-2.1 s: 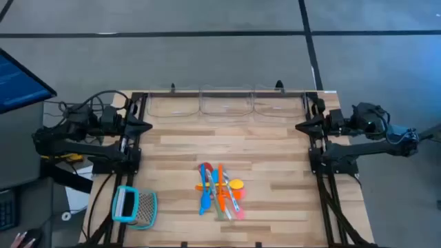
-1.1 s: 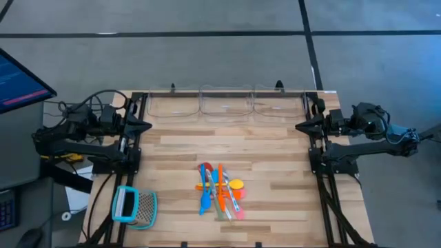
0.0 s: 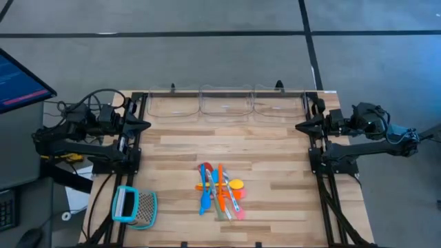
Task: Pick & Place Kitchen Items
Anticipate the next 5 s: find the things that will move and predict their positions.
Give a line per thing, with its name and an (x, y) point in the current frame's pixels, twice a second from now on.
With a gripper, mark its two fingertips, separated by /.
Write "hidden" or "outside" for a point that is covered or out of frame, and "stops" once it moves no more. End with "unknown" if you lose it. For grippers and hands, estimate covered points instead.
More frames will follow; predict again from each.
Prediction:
robot's left gripper: (153, 125)/(152, 125) (152, 124)/(152, 125) (152, 124)/(152, 124) (151, 123)/(151, 124) (151, 123)/(151, 123) (150, 123)/(150, 123) (150, 123)/(150, 123) (150, 122)/(150, 123) (150, 122)/(150, 123) (150, 121)/(150, 122) (160, 130)/(160, 131)
robot's right gripper: (295, 128)/(295, 127) (295, 128)/(295, 127) (295, 128)/(295, 127) (295, 128)/(295, 127) (295, 128)/(295, 127) (295, 128)/(295, 127) (295, 128)/(295, 127) (296, 128)/(295, 126) (296, 127)/(295, 126) (296, 127)/(296, 126) (289, 133)/(289, 133)

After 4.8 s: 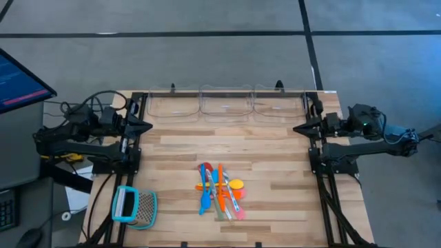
robot's left gripper: (155, 126)/(155, 127) (158, 133)/(158, 133) (150, 137)/(150, 137) (155, 139)/(155, 139) (161, 143)/(161, 144) (165, 146)/(165, 147) (165, 146)/(165, 147) (165, 146)/(165, 146) (168, 146)/(167, 147) (187, 151)/(187, 152) (189, 156)/(188, 156)
robot's right gripper: (292, 130)/(292, 130) (286, 134)/(286, 134) (296, 138)/(296, 138) (298, 139)/(298, 139) (287, 146)/(287, 146) (282, 149)/(282, 149) (281, 151)/(281, 151) (281, 151)/(281, 151) (281, 150)/(281, 149) (277, 146)/(277, 146) (271, 146)/(271, 146)

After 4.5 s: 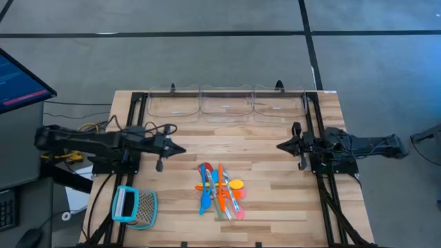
robot's right gripper: (277, 146)/(277, 146) (271, 146)/(271, 146) (260, 149)/(260, 149) (247, 153)/(247, 153) (239, 162)/(239, 162) (229, 180)/(229, 180) (226, 189)/(226, 189) (230, 191)/(230, 190) (229, 192)/(232, 188) stops

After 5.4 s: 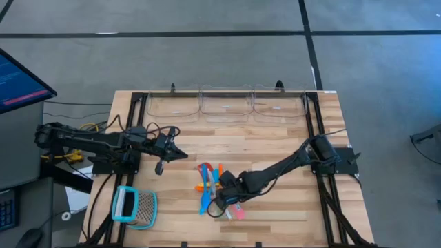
knife with blue patterned handle: (231, 189) (232, 185) (232, 185) (232, 185) (232, 185) (230, 185) (232, 177) (234, 168) (236, 158) (237, 144) (239, 140)
robot's right gripper: (225, 194)/(228, 191) (224, 193)/(227, 190) (227, 191)/(230, 187) (231, 190)/(234, 186) (231, 191)/(234, 187) (232, 190)/(234, 188) (236, 189)/(237, 188) (245, 174)/(246, 174) (244, 163)/(244, 162) (247, 148)/(247, 147) (243, 153)/(244, 152)

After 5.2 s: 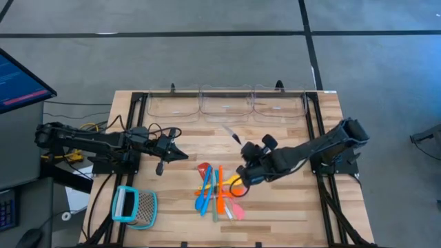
knife with blue patterned handle: (239, 141) (252, 134) (274, 117) (282, 109) (281, 108) (280, 106) (279, 107) stops
robot's right gripper: (246, 150)/(247, 149) (255, 134)/(256, 133) (263, 117)/(263, 116) (280, 101)/(280, 100) (286, 102)/(286, 101) (283, 107)/(284, 106) (282, 109)/(282, 108) (282, 109)/(282, 107) (281, 109)/(282, 107) (281, 105)/(282, 101) (276, 94)/(276, 94)

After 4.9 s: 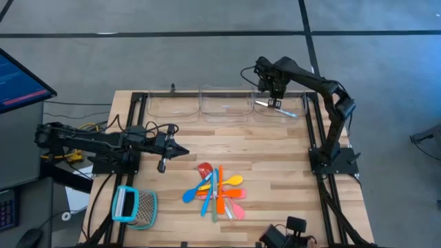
robot's right gripper: (277, 96)/(277, 94) (269, 99)/(269, 99) (266, 114)/(266, 114) (258, 135)/(258, 135) (236, 160)/(236, 160) (228, 172)/(228, 172) (229, 170)/(229, 170) (232, 167)/(232, 167) (226, 164)/(226, 164) (226, 169)/(226, 169) (215, 175)/(215, 175)

